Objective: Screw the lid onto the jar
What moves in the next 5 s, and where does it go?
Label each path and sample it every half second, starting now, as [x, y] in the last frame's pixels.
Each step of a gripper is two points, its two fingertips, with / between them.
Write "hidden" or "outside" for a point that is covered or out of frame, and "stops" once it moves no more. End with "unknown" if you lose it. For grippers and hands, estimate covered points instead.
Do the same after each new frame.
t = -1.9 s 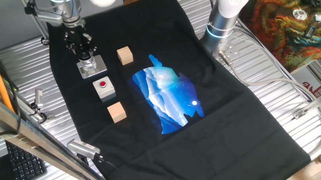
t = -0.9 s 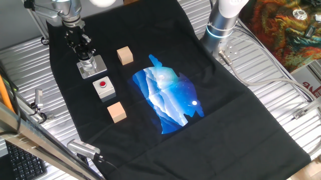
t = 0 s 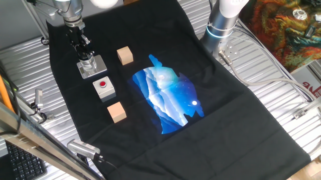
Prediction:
black two-finger gripper: [90, 59]/[81, 53] [90, 59]/[81, 53] [92, 59]/[80, 53] [92, 58]/[79, 54] [93, 57]/[79, 56] [94, 55]/[78, 57] [95, 54]/[78, 60] [95, 53]/[78, 60] [95, 53]/[78, 60] stops

